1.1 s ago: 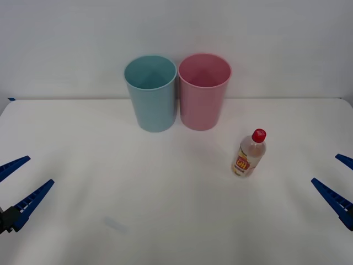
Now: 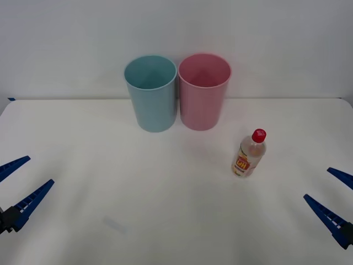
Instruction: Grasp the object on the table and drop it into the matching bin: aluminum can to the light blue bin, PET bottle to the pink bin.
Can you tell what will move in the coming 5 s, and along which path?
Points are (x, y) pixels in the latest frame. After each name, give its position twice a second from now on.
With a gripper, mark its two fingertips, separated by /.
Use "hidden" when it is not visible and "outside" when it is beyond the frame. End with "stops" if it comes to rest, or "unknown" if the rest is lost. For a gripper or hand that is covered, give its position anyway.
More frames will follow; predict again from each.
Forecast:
PET bottle with red cap: (249, 155) (249, 155) (249, 155) (249, 155) (249, 155) (249, 155) (248, 154) (247, 152) (252, 144) (257, 126) (251, 91)
robot's right gripper: (310, 196)/(331, 172) (291, 198)/(317, 176) (270, 190)/(297, 172) (257, 179)/(282, 163) (241, 169)/(266, 155) (229, 161)/(254, 148) (229, 158)/(249, 147) (236, 153)/(242, 150) (241, 146)/(248, 142) (243, 128)/(249, 125) (242, 94)/(248, 90)

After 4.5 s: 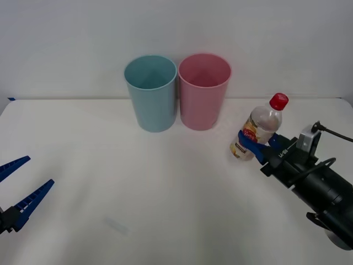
PET bottle with red cap: (258, 129) (252, 93) (246, 58) (228, 38) (219, 28) (212, 50) (201, 98) (199, 94) stops
robot's right gripper: (244, 130)/(249, 126) (242, 97)/(248, 93) (231, 64)/(237, 60) (213, 43)/(219, 39) (205, 32)/(211, 30) (201, 33)/(215, 27) (197, 43)/(220, 31) (213, 70)/(236, 54) (238, 103)/(261, 84) (271, 139)/(295, 113) (301, 172)/(323, 145)

